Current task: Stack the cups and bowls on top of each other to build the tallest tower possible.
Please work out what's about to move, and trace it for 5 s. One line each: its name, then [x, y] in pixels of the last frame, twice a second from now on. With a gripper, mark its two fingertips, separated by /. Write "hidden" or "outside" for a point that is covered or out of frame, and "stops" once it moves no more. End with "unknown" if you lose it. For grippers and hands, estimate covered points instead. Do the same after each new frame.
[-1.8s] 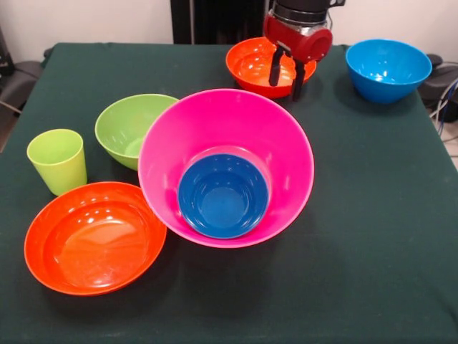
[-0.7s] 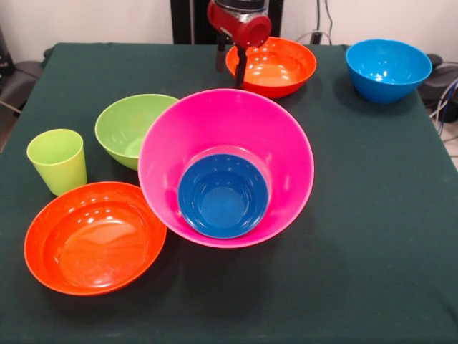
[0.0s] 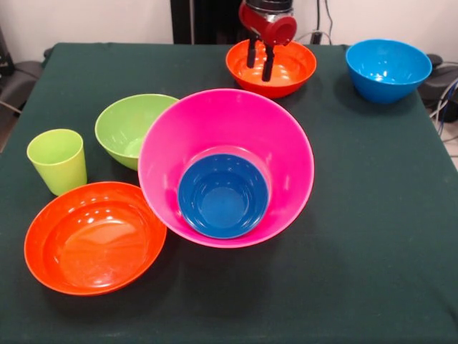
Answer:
small orange bowl: [270, 67] [270, 67] [270, 67] [274, 61] [284, 45] [290, 37] [294, 37] [294, 39] [296, 40] [294, 39] [292, 38]
gripper: [263, 79]/[252, 68] [284, 80]/[277, 70] [304, 79]/[299, 68] [312, 82]/[305, 71] [318, 81]/[311, 70] [316, 82]/[309, 71] [300, 80]/[298, 76] [289, 82]/[289, 82] [284, 88]/[277, 78] stops

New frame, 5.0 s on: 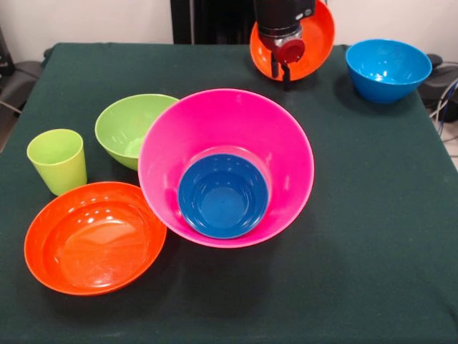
small orange bowl: [292, 38] [295, 48] [296, 52] stops
gripper: [285, 88]/[276, 78] [293, 65]/[282, 53] [292, 54]/[283, 42] [313, 70]/[309, 58] [312, 76]/[310, 64] [316, 28]/[314, 11] [311, 14]/outside [295, 23]/[293, 6] [288, 49]/[286, 33] stops

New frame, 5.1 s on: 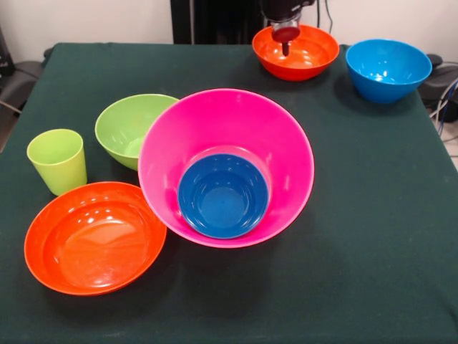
small orange bowl: [296, 52] [296, 52] [293, 53] [291, 55] [288, 58] stops
gripper: [284, 52]/[282, 36] [272, 65]/[270, 50] [270, 69]/[268, 54] [271, 70]/[269, 56] [271, 69]/[268, 55] [272, 67]/[269, 54] [274, 68]/[270, 55] [282, 73]/[277, 60] [290, 74]/[284, 61] [289, 74]/[283, 62] [280, 91]/[275, 78]

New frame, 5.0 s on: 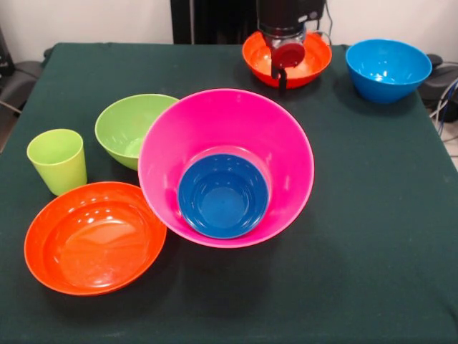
small orange bowl: [287, 58] [286, 51] [310, 45] [304, 48] stops
gripper: [280, 91]/[275, 78] [271, 110]/[267, 96] [268, 110]/[264, 96] [267, 100]/[263, 85] [274, 70]/[270, 53] [287, 74]/[284, 59] [319, 94]/[315, 81] [350, 74]/[344, 60] [364, 60]/[357, 46] [347, 46]/[341, 31] [328, 46]/[324, 31]

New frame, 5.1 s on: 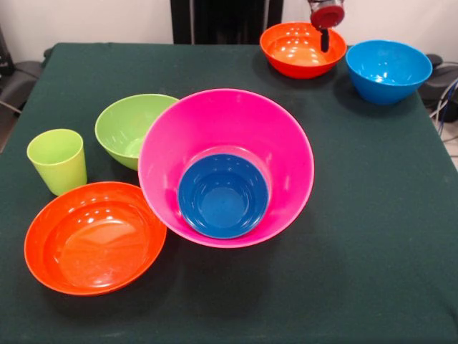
small orange bowl: [303, 50] [303, 50] [304, 47] [306, 42] [306, 39] [306, 37] [302, 42] stops
gripper: [324, 48]/[320, 32] [310, 61]/[307, 44] [303, 65]/[301, 49] [301, 74]/[298, 58] [300, 77]/[298, 61] [300, 77]/[298, 60] [301, 76]/[298, 59] [303, 67]/[300, 50] [304, 63]/[302, 46] [308, 63]/[305, 45] [305, 59]/[302, 40]

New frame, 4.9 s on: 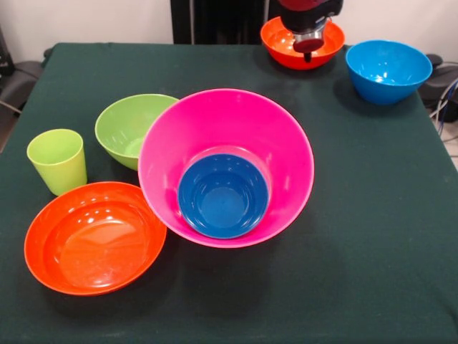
small orange bowl: [302, 42] [302, 42] [302, 42] [302, 42] [302, 42] [292, 32] [294, 35] [288, 34] [268, 27] [246, 17] [245, 9]
gripper: [306, 58]/[303, 40] [301, 64]/[298, 45] [291, 66]/[288, 48] [282, 68]/[280, 50] [281, 68]/[279, 52] [276, 62]/[276, 61] [272, 63]/[272, 62] [270, 63]/[269, 62] [261, 55]/[261, 55] [259, 37]/[259, 37] [245, 31]/[245, 31]

